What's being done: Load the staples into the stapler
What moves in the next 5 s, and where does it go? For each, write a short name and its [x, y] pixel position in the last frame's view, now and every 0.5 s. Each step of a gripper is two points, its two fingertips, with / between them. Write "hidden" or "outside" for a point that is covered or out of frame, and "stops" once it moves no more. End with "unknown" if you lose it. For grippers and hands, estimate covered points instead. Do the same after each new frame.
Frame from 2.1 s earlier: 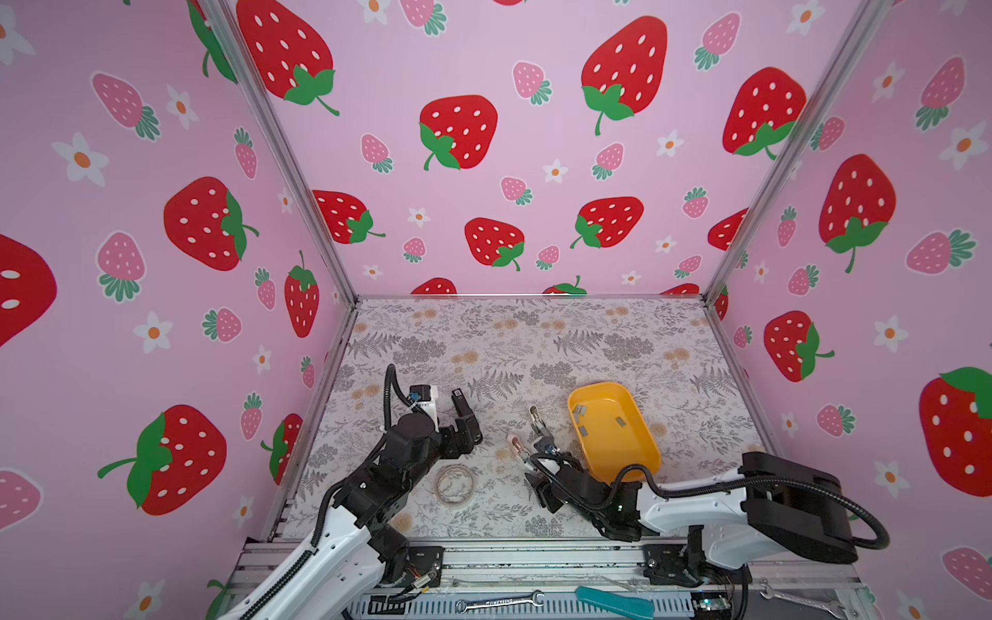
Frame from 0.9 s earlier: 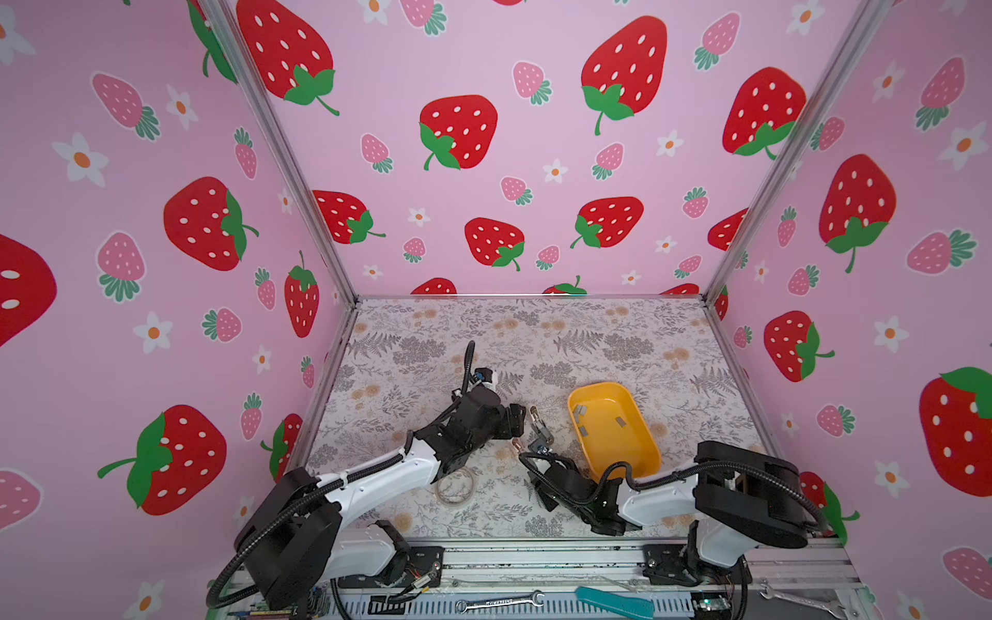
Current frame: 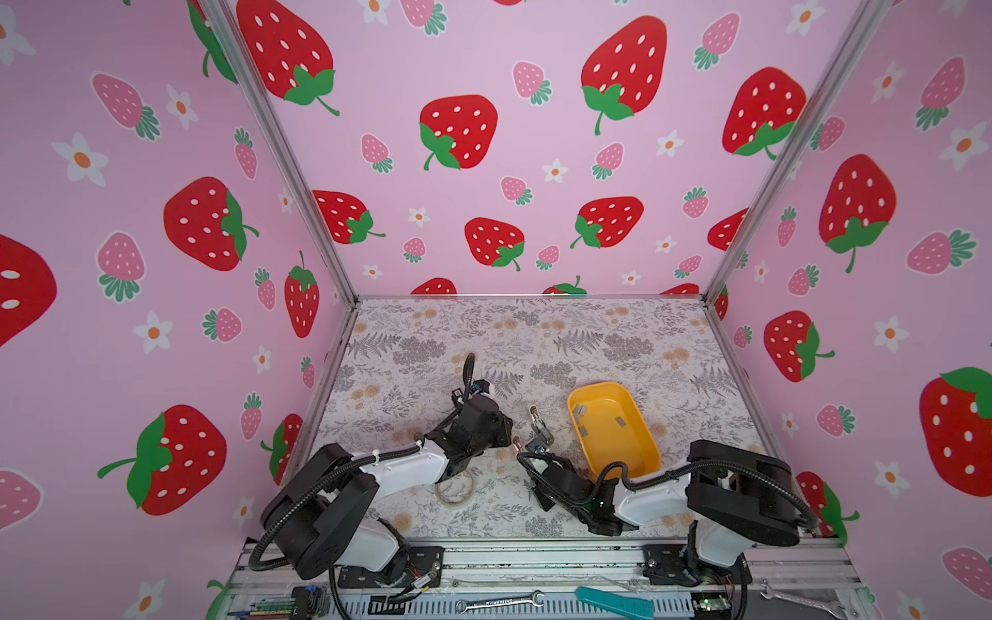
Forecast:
left gripper: [510, 443]/[513, 423] [515, 451]/[515, 434] [522, 459]/[522, 443] [524, 463]/[524, 448] [525, 468]/[526, 453] [525, 470]/[526, 454] [525, 471]/[527, 455] [527, 477]/[529, 462] [527, 484]/[529, 468] stops

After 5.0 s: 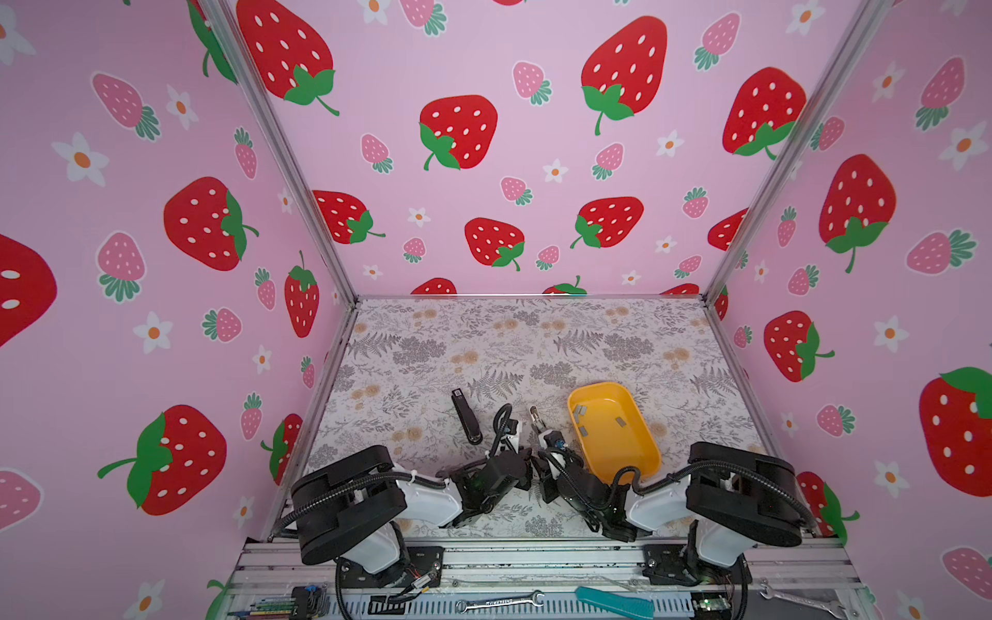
left gripper: [530, 487]/[532, 470] [518, 481]/[521, 457] [505, 467]/[507, 434] [503, 463]/[507, 427] [503, 460]/[508, 425] [508, 446]/[512, 415] [517, 430]/[520, 404] [525, 423]/[528, 402] [529, 426]/[534, 406] [533, 431]/[540, 411] [534, 437]/[542, 416]
right gripper: [533, 462]/[547, 453] [538, 456]/[552, 447] [546, 453]/[560, 442] [552, 452]/[568, 441] [543, 449]/[557, 438] [539, 444]/[553, 434] [539, 440]/[553, 431] stops

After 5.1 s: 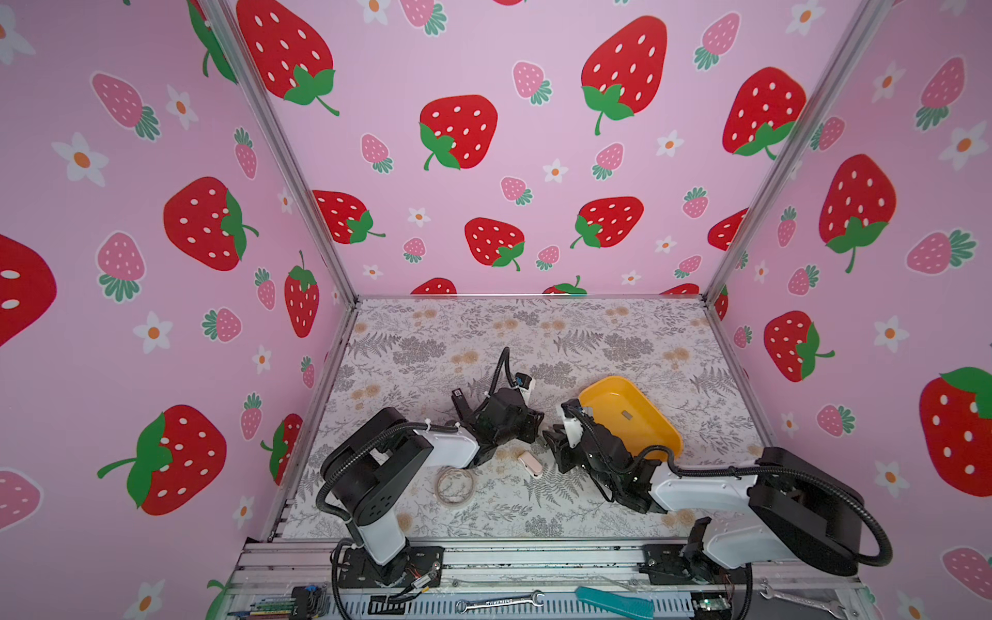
yellow tray: [628, 425] [628, 425] [628, 425] [628, 425] [628, 425] [628, 425] [628, 425] [628, 425] [628, 425] [618, 431] [601, 437]
left gripper: [535, 439]/[543, 417] [536, 443]/[544, 423] [532, 446]/[540, 423] [530, 449]/[538, 426] [530, 451]/[538, 427] [530, 451]/[538, 427] [517, 433]/[523, 402] [474, 391]/[467, 352] [428, 426]/[414, 394] [358, 439]/[350, 415] [425, 409]/[415, 383]
right gripper: [544, 436]/[560, 426] [541, 436]/[555, 426] [540, 434]/[554, 426] [539, 434]/[553, 426] [539, 434]/[553, 426] [539, 433]/[553, 425] [551, 422]/[563, 409] [601, 394]/[601, 364] [679, 406]/[691, 392] [654, 414]/[667, 397] [631, 409]/[643, 394]

